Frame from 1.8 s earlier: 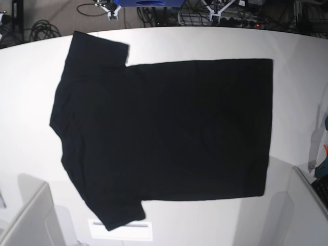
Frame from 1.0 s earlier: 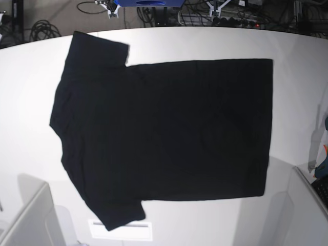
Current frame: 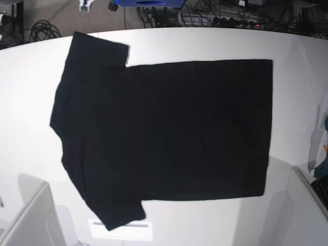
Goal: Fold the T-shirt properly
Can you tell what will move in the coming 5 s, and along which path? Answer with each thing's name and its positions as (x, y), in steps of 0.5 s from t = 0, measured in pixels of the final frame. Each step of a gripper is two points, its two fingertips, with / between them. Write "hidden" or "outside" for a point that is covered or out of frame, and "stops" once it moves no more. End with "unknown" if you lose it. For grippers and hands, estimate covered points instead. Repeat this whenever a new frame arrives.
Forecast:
black T-shirt: (159, 130) (159, 130) (159, 130) (159, 130) (159, 130) (159, 130) (159, 130) (159, 130) (159, 129) (158, 125) (157, 121)
robot's left gripper: outside outside (284, 18)/(284, 18) (296, 39)/(281, 45) (300, 48)/(287, 53) (289, 60)/(275, 64) (281, 60)/(269, 66) (271, 67)/(260, 74) (262, 70)/(262, 70) (262, 56)/(262, 56) (258, 79)/(258, 79)
robot's right gripper: outside (48, 20)/(48, 20) (54, 70)/(54, 70) (60, 69)/(49, 65) (72, 68)/(60, 65) (70, 65)/(70, 65) (70, 65)/(70, 65) (70, 65)/(70, 64) (70, 64)/(70, 64) (60, 55)/(60, 55) (56, 87)/(56, 87)

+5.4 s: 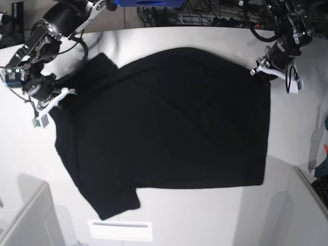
black T-shirt: (158, 127) (158, 120) (161, 136) (160, 140) (159, 144) stops
robot's left gripper: (258, 85)/(258, 85) (273, 69)/(273, 69) (278, 94)/(277, 94) (272, 111)/(272, 111) (267, 123)/(267, 123) (268, 122)/(268, 122) (293, 116)/(284, 129) (269, 111)/(269, 111) (282, 78)/(276, 94) (273, 94)/(267, 110) (264, 98)/(261, 106)
robot's right gripper: (65, 108)/(64, 108) (70, 83)/(69, 83) (64, 124)/(64, 124) (71, 141)/(71, 141) (77, 152)/(76, 151) (78, 150)/(77, 150) (67, 149)/(57, 145) (63, 128)/(63, 128) (56, 106)/(47, 98) (51, 101)/(45, 90) (51, 114)/(48, 102)

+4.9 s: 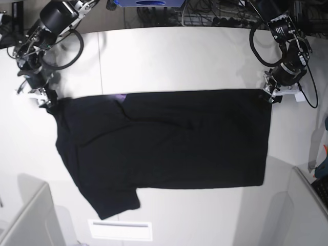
black T-shirt: (159, 145) (159, 145) (163, 129) (166, 112) (166, 103) (166, 101) (167, 99) stops
robot's left gripper: (264, 97)/(261, 106) (261, 100)/(261, 101) (271, 86)/(270, 86) (274, 66)/(273, 67) (274, 60)/(273, 61) (275, 60)/(274, 61) (274, 54)/(274, 55) (295, 48)/(284, 63) (303, 79)/(287, 94) stops
robot's right gripper: (51, 113)/(47, 102) (54, 106)/(53, 105) (51, 95)/(50, 95) (53, 73)/(53, 72) (56, 56)/(55, 55) (57, 53)/(56, 52) (57, 54)/(56, 53) (52, 73)/(45, 67) (71, 151)/(64, 144) (83, 167)/(71, 160) (91, 162)/(82, 158)

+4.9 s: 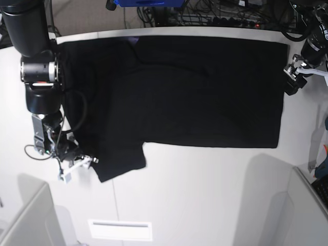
black T-shirt: (168, 97) (168, 97) (168, 97) (168, 97) (168, 97) (168, 97) (167, 97) (167, 96) (168, 90) (169, 80) (169, 71)
robot's left gripper: (304, 78)/(288, 93) (310, 92)/(292, 107) (300, 135)/(277, 145) (287, 143)/(264, 149) (276, 146)/(256, 151) (266, 148)/(265, 149) (272, 146)/(271, 146) (271, 140)/(270, 140) (278, 128)/(278, 128) (284, 113)/(283, 113) (287, 95)/(286, 95)
robot's right gripper: (93, 163)/(80, 158) (87, 158)/(86, 158) (87, 159)/(87, 159) (89, 160)/(89, 160) (89, 160)/(89, 160) (88, 160)/(88, 160) (93, 169)/(92, 169) (74, 161)/(74, 161) (72, 153)/(71, 153) (54, 124)/(54, 124) (53, 85)/(53, 85)

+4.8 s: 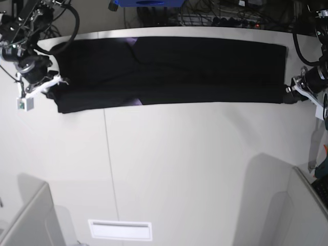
black T-shirt: (169, 72) (169, 70) (170, 69) (170, 69) (170, 69) (166, 87) (164, 100) (163, 100) (163, 100) (159, 101) (151, 101)
robot's left gripper: (285, 103)/(284, 103) (284, 88)/(283, 88) (281, 78)/(280, 78) (290, 78)/(274, 79) (274, 81)/(274, 81) (263, 88)/(263, 88) (278, 111)/(278, 111) (296, 96)/(279, 108) (281, 96)/(261, 103) (260, 98)/(259, 98) (261, 112)/(259, 112)
robot's right gripper: (53, 102)/(53, 102) (55, 73)/(55, 73) (56, 68)/(56, 68) (61, 64)/(52, 63) (68, 78)/(68, 78) (72, 93)/(72, 93) (65, 110)/(65, 110) (63, 122)/(63, 122) (64, 118)/(64, 118) stops

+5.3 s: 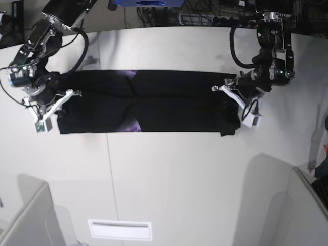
black T-shirt: (147, 101) (143, 101) (140, 101) stops
robot's left gripper: (218, 106)/(216, 106) (185, 102)/(183, 102) (179, 107)/(177, 107) (179, 105)/(177, 105) (176, 108)/(174, 107) (175, 103)/(173, 103) (171, 106)/(170, 106) (174, 106)/(168, 106) (168, 117)/(155, 114) (289, 91)/(289, 91) (263, 89)/(263, 89)
robot's right gripper: (64, 118)/(64, 118) (64, 118)/(64, 118) (64, 118)/(64, 118) (65, 118)/(64, 118) (65, 118)/(64, 118) (64, 120)/(64, 120) (64, 120)/(64, 120) (64, 120)/(64, 120) (63, 120)/(63, 120) (66, 114)/(49, 110) (70, 115)/(55, 110)

